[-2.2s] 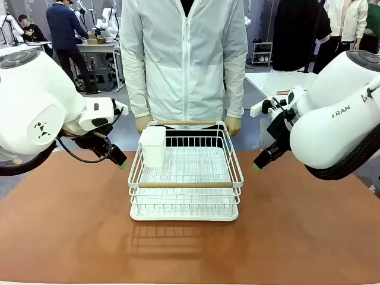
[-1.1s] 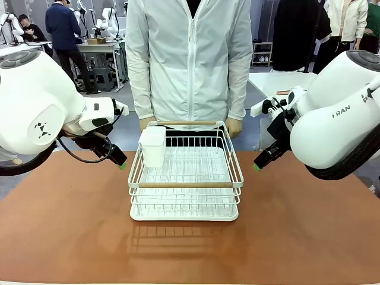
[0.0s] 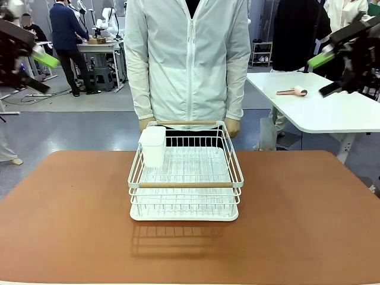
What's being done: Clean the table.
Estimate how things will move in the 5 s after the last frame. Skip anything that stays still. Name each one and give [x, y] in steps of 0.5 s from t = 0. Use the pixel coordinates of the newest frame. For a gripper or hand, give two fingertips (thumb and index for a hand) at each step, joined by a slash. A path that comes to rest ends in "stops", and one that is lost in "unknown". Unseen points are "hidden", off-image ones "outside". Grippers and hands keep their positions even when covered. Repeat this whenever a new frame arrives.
pink lint roller: [294, 91] [294, 91] [294, 91] [294, 91] [294, 91] [294, 91] [275, 85] [256, 79] [237, 72] [139, 75] [81, 79]
hand on the left: [151, 131]/[147, 135] [151, 131]/[147, 135] [151, 131]/[147, 135] [158, 133]/[154, 138] [170, 137]/[166, 142] [182, 141]/[178, 145] [198, 120]/[194, 124] [214, 98]/[210, 104] [230, 77]/[227, 83] [139, 78]/[133, 84] [79, 75]/[73, 83]
hand on the right: [226, 131]/[229, 137] [226, 131]/[229, 137] [227, 131]/[229, 137] [239, 121]/[243, 125] [260, 103]/[265, 105] [281, 85]/[288, 84] [270, 77]/[275, 78] [259, 69]/[262, 72] [248, 61]/[249, 66] [216, 88]/[220, 95] [227, 117]/[229, 124]
robot's left gripper: [56, 68]/[49, 91] outside outside outside stops
robot's right gripper: [321, 93]/[312, 66] outside outside outside stops

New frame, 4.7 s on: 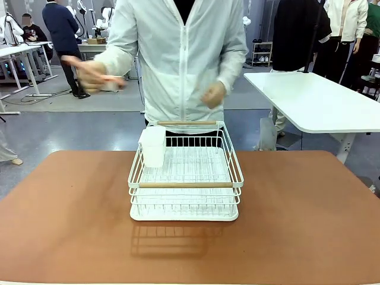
pink lint roller: [100, 76] [68, 81] [71, 86] [68, 89] [70, 89] [73, 90] [74, 90] [75, 92] [75, 95] stops
hand on the left: [102, 78]/[95, 85] [64, 73]/[58, 82] [65, 78]/[56, 85] [61, 81]/[54, 89] [65, 82]/[58, 90] [68, 82]/[61, 90] [69, 82]/[63, 91] [72, 84]/[65, 92] [72, 87]/[65, 94] [72, 90]/[65, 96] [72, 91]/[65, 97]
hand on the right: [203, 99]/[208, 107] [243, 130]/[243, 135] [233, 137]/[234, 142] [218, 140]/[218, 145] [222, 139]/[223, 145] [225, 139]/[227, 144] stops
robot's left gripper: outside outside outside outside outside outside outside [22, 61]/[6, 95] [48, 67]/[31, 98] [64, 69]/[48, 99] [60, 70]/[46, 100]

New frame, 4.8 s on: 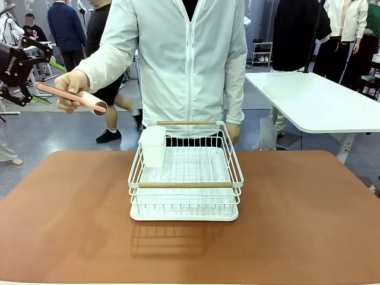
white wire dish rack: [185, 173] [185, 173] [185, 173] [185, 173] [185, 173] [185, 173] [185, 173] [185, 172] [185, 169] [201, 148] [252, 96]
hand on the left: [72, 91]/[65, 97] [72, 91]/[64, 97] [71, 90]/[64, 97] [75, 97]/[69, 105] [81, 108]/[77, 118] [99, 121]/[96, 130] [126, 134]/[122, 140] [142, 140]/[137, 147] [142, 135]/[136, 148] [151, 119]/[146, 136] [186, 86]/[189, 106]
hand on the right: [228, 139]/[230, 145] [228, 139]/[230, 145] [227, 139]/[229, 145] [227, 139]/[229, 145] [227, 139]/[229, 145] [226, 139]/[228, 145] [226, 139]/[228, 145] [223, 141]/[229, 147] [217, 143]/[232, 149] [227, 126]/[240, 134] [260, 87]/[265, 99]
robot's left gripper: [63, 71]/[48, 101] [61, 70]/[49, 98] [63, 80]/[58, 94] [62, 87]/[61, 89] stops

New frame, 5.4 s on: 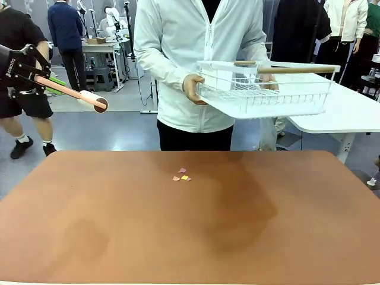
pink lint roller: [78, 96] [78, 96] [79, 98] [82, 106] [86, 115] [89, 122] [94, 133] [109, 154] [123, 162] [131, 162] [140, 170]
white wire dish rack: [265, 89] [231, 82] [203, 76] stops
hand on the left: [204, 80]/[205, 103] [180, 76]/[181, 96] [162, 73]/[163, 90] [163, 71]/[164, 89] [165, 70]/[165, 87] [166, 69]/[166, 86] stops
hand on the right: [262, 79]/[268, 90] [234, 73]/[239, 83] [212, 69]/[217, 78] [215, 67]/[219, 77] [217, 65]/[221, 75] [220, 65]/[223, 75] stops
robot's left gripper: [63, 85]/[61, 91] [63, 85]/[61, 91] [63, 85]/[61, 91] [73, 87]/[69, 91] [79, 106]/[75, 108] [81, 109]/[77, 111] [83, 114]/[79, 116] [100, 144]/[96, 146] [116, 151]/[113, 153] [122, 150]/[119, 153] [130, 160]/[127, 163]

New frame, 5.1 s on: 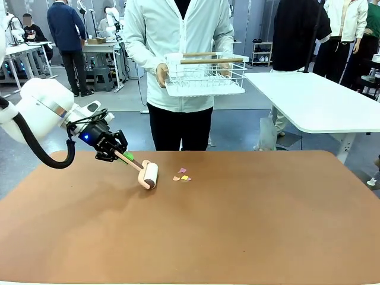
pink lint roller: [142, 172] [160, 173] [183, 173] [192, 165] [189, 153] [187, 140] [164, 140] [77, 107] [46, 116] stops
white wire dish rack: [205, 75] [205, 75] [205, 75] [205, 76] [205, 76] [205, 76] [201, 76] [194, 77] [196, 79] [200, 81] [195, 90]
pink paper scrap: [182, 170] [182, 170] hidden hidden hidden [198, 134] [177, 135] [93, 102] [62, 113] stops
yellow paper scrap: [185, 178] [185, 178] [193, 172] hidden hidden hidden hidden hidden hidden hidden hidden
small pink paper scrap: [189, 179] [189, 179] hidden hidden hidden [199, 140] [176, 142] [91, 111] [59, 123] stops
hand on the left: [167, 71]/[166, 87] [167, 71]/[166, 87] [167, 71]/[166, 88] [167, 71]/[166, 88] [167, 72]/[166, 88] [167, 72]/[166, 88] [164, 72]/[164, 88] [160, 74]/[161, 88] [163, 75]/[162, 89] [167, 75]/[166, 90] [166, 77]/[163, 91]
hand on the right: [220, 66]/[224, 77] [220, 66]/[224, 77] [220, 67]/[224, 77] [220, 67]/[225, 77] [220, 67]/[225, 78] [221, 68]/[225, 78] [221, 69]/[225, 79] [220, 70]/[224, 80] [222, 73]/[227, 84] [227, 74]/[231, 86] [226, 76]/[230, 88]
robot's left gripper: [132, 160]/[129, 163] [150, 162]/[147, 165] [171, 165]/[168, 168] [190, 164]/[187, 167] [192, 159]/[189, 162] [176, 129]/[172, 132] [156, 126]/[152, 128] [70, 92]/[64, 93] [39, 102]/[33, 102] stops

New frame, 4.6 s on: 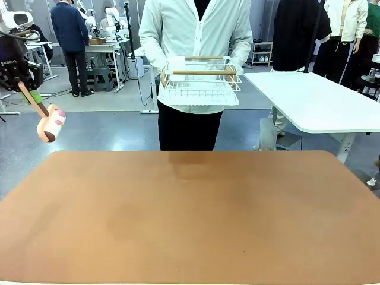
pink lint roller: [46, 116] [46, 116] [46, 116] [46, 116] [46, 116] [47, 117] [49, 118] [50, 119] [60, 121] [74, 124] [85, 131]
white wire dish rack: [201, 81] [194, 92] [179, 128] [182, 153] [184, 173] stops
hand on the left: [168, 75]/[167, 90] [165, 77]/[161, 91] [148, 100]/[143, 113] [144, 122]/[137, 135] [141, 137]/[134, 148] [146, 128]/[142, 133] [144, 131]/[140, 136] [142, 134]/[138, 140] stops
hand on the right: [227, 74]/[232, 86] [226, 76]/[230, 88] [214, 102]/[221, 118] [222, 123]/[228, 136] [230, 139]/[235, 148] [238, 135]/[238, 141] [232, 135]/[233, 140] [226, 134]/[227, 140] [220, 135]/[222, 140] [215, 136]/[216, 142] [212, 137]/[213, 144]
robot's left gripper: [38, 102]/[32, 102] [38, 102]/[32, 102] [38, 102]/[32, 102] [38, 102]/[32, 102] [38, 102]/[32, 102] [38, 102]/[32, 102] [38, 102]/[32, 102] [41, 103]/[34, 104] [59, 103]/[54, 106] [71, 103]/[69, 107] [79, 120]/[77, 124]

